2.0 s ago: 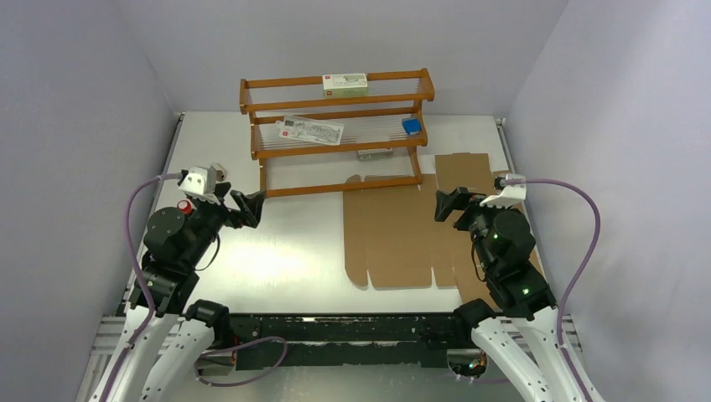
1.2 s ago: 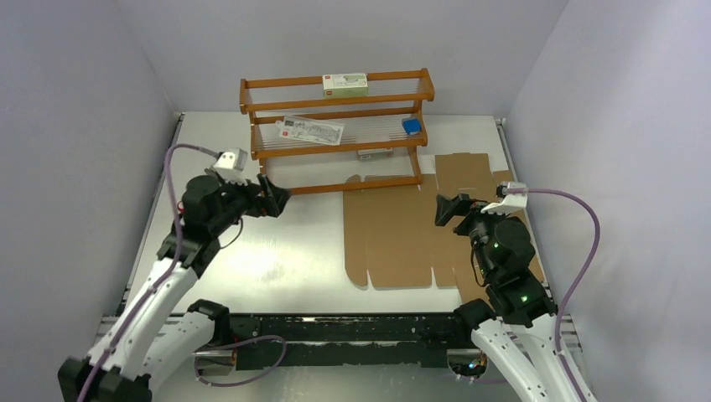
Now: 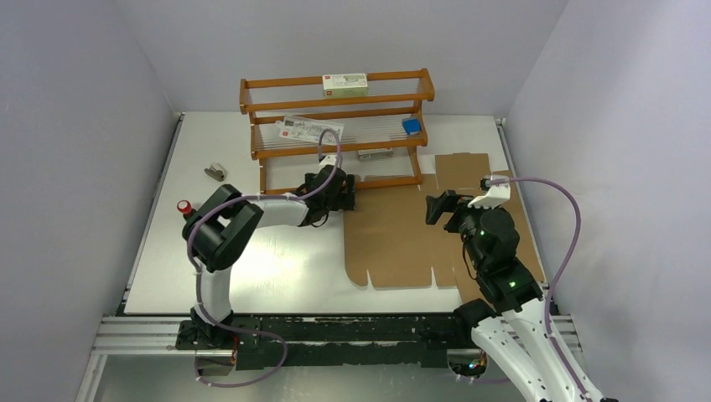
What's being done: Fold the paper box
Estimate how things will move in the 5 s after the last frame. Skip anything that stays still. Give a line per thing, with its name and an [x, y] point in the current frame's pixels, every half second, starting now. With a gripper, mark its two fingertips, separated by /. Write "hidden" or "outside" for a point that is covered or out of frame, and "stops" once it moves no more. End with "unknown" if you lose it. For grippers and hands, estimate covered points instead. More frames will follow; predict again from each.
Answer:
wooden tiered rack: [338, 133] [340, 120] [345, 109] [345, 108] [345, 108] [346, 106] stops
white and green carton: [344, 86] [348, 73] [352, 61] [353, 60] [353, 60] [354, 58] stops
flat white plastic packet: [310, 130] [313, 114] [319, 101] [320, 100] stops
small blue block: [411, 127] [412, 121] [414, 113] [414, 113] [414, 113] [415, 110] [415, 105] stops
small grey-white carton: [374, 152] [377, 144] [380, 135] [379, 134] [379, 134] [380, 132] [380, 128] stops
robot's left gripper: [325, 197]/[352, 199] [333, 179]/[360, 180] [340, 165]/[366, 165] [327, 160]/[355, 159] [265, 149]/[296, 146] [248, 154]/[282, 156] [246, 153]/[280, 155] [243, 153]/[277, 155] [264, 160]/[294, 163] [313, 204]/[338, 207] [330, 222]/[349, 219]
robot's right gripper: [429, 195]/[462, 199] [427, 195]/[461, 198] [423, 195]/[456, 198] [402, 181]/[432, 184] [386, 172]/[412, 177] [379, 160]/[405, 166] [377, 147]/[403, 150] [376, 140]/[401, 141] [382, 153]/[408, 153] [387, 193]/[413, 194] [387, 201]/[412, 202]

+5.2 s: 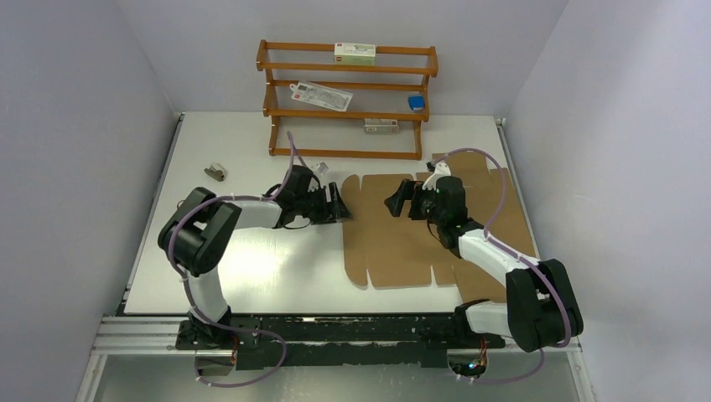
flat brown cardboard box blank: [440, 230] [442, 230] [435, 234] [411, 243] [407, 246] [403, 249] [402, 248] [408, 240] [408, 240] [406, 241] [403, 244]
wooden tiered rack: [348, 101] [348, 101] [346, 102] [339, 104] [336, 104] [333, 104] [329, 102] [328, 97] stops
white and green carton: [354, 53] [354, 53] [352, 55] [346, 59] [342, 59] [338, 59] [334, 57] [333, 51] stops
flat white plastic packet: [321, 96] [321, 96] [319, 96] [313, 98] [310, 97] [306, 97] [303, 96] stops
small blue block: [416, 102] [416, 102] [414, 104] [408, 111] [404, 112] [401, 114] [397, 111] [397, 100] stops
small grey-white carton: [381, 126] [381, 126] [379, 127] [373, 132] [370, 133] [366, 134] [363, 132] [363, 123] stops
robot's left gripper: [336, 221]/[352, 217] [347, 219]/[352, 218] [341, 223]/[341, 223] [307, 228]/[308, 228] [298, 242]/[299, 242] [298, 242]/[299, 242] [300, 237]/[301, 237] [298, 242]/[301, 241] [294, 231]/[309, 228] [305, 197]/[324, 195] [303, 203]/[324, 201]
robot's right gripper: [386, 201]/[411, 201] [384, 202]/[408, 202] [384, 202]/[409, 202] [390, 201]/[416, 202] [375, 190]/[400, 192] [353, 185]/[377, 185] [356, 171]/[381, 172] [359, 159]/[384, 160] [368, 151]/[392, 153] [385, 141]/[410, 143] [441, 146]/[463, 157]

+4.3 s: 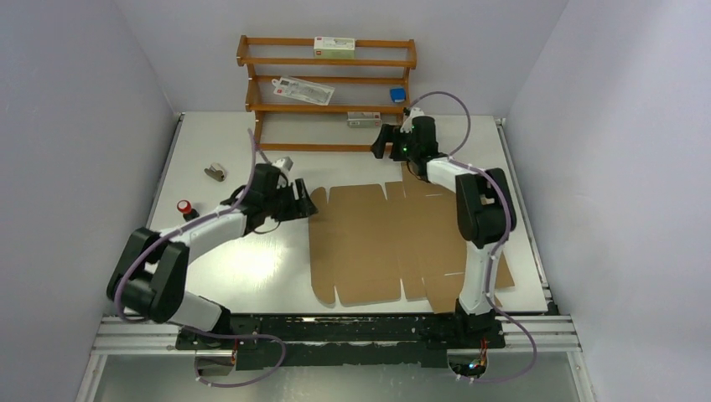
flat brown cardboard box blank: [408, 240] [405, 243] [401, 245] [393, 251] [382, 261] [380, 264] [381, 265] [375, 261] [358, 247] [348, 251] [343, 262]
robot's left gripper: [298, 213]/[317, 210] [306, 198]/[325, 197] [300, 203]/[322, 202] [297, 200]/[320, 199] [312, 187]/[333, 187] [339, 178]/[355, 180] [360, 188]/[364, 188] [343, 176]/[343, 176] [309, 169]/[310, 169] [283, 188]/[283, 187] [267, 210]/[269, 210]
robot's right gripper: [372, 148]/[396, 149] [426, 148]/[449, 156] [435, 151]/[456, 161] [407, 159]/[424, 165] [374, 155]/[392, 157] [387, 170]/[407, 175] [387, 181]/[406, 185] [385, 177]/[404, 180] [391, 157]/[415, 160] [400, 152]/[425, 157] [395, 165]/[418, 171]

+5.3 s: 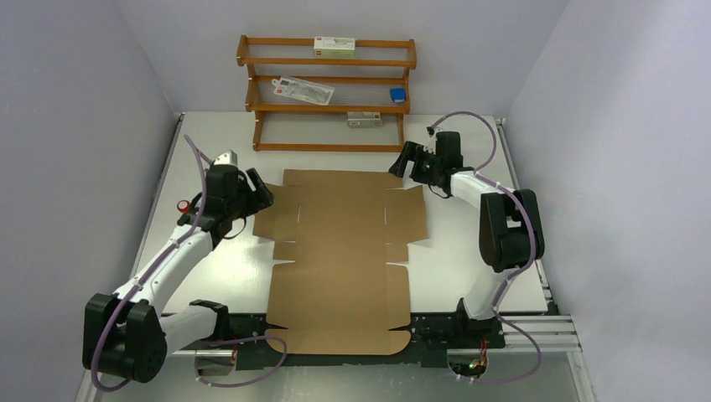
robot's left gripper: [250, 204]/[272, 194] [262, 182]/[285, 173] [277, 182]/[296, 173] [285, 181]/[300, 174] [293, 179]/[295, 178] [301, 174]/[301, 173] [307, 170]/[307, 170] [295, 163]/[307, 162] [269, 182]/[291, 178] [263, 232]/[286, 226] [269, 244]/[289, 237]
robot's right gripper: [390, 170]/[412, 176] [392, 171]/[411, 178] [391, 172]/[405, 178] [393, 174]/[398, 176] [395, 175]/[396, 175] [389, 168]/[390, 168] [386, 158]/[386, 158] [385, 157]/[395, 157] [394, 177]/[410, 179] [400, 214]/[416, 218] [403, 231]/[417, 236]

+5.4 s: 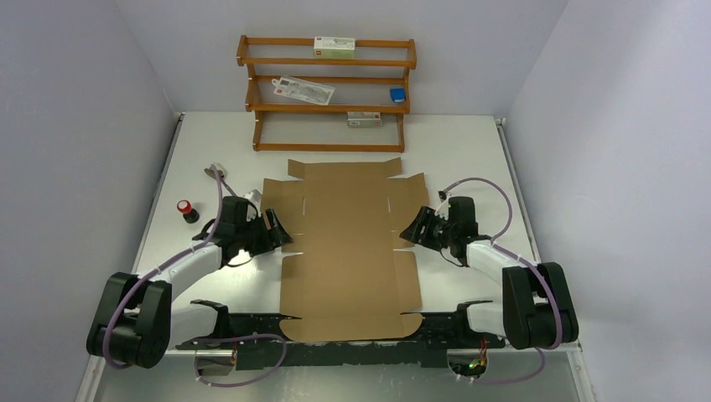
robot's left gripper: [274, 246]/[292, 239] [278, 245]/[292, 240] [282, 241]/[288, 239] [292, 240]/[296, 239] [304, 235]/[309, 235] [300, 232]/[312, 232] [261, 191]/[284, 187] [258, 193]/[279, 188] [268, 201]/[279, 199] [273, 199]/[275, 199] [276, 197]/[277, 197]
robot's right gripper: [401, 234]/[414, 239] [403, 235]/[410, 238] [405, 233]/[409, 235] [405, 229]/[408, 229] [402, 229]/[405, 229] [403, 226]/[407, 225] [418, 194]/[436, 198] [428, 194]/[445, 200] [423, 196]/[434, 201] [407, 177]/[426, 182] [328, 206]/[341, 209]

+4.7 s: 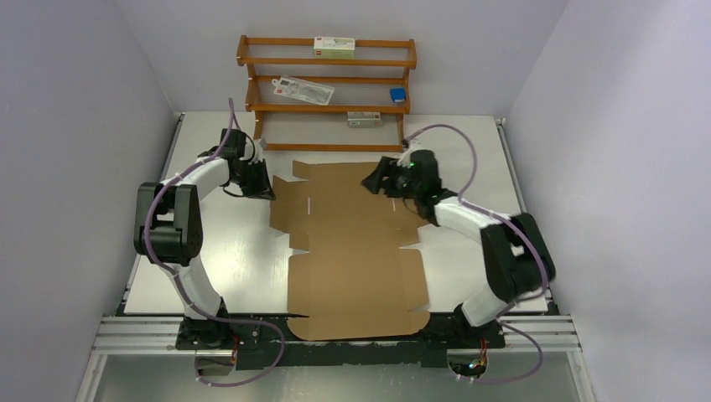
robot's left gripper: [274, 198]/[276, 198] [278, 194]/[279, 194] [298, 183]/[299, 183] [313, 184]/[313, 184] [301, 187]/[302, 187] [296, 188]/[299, 189] [293, 165]/[315, 170] [335, 195]/[356, 200] [346, 214]/[364, 218] stops
robot's right gripper: [362, 182]/[379, 184] [321, 209]/[333, 213] [317, 209]/[328, 213] [314, 211]/[325, 215] [313, 212]/[324, 215] [314, 213]/[327, 215] [344, 186]/[363, 185] [418, 195]/[438, 202] [429, 211]/[433, 212] [426, 203]/[426, 203] [405, 196]/[406, 196]

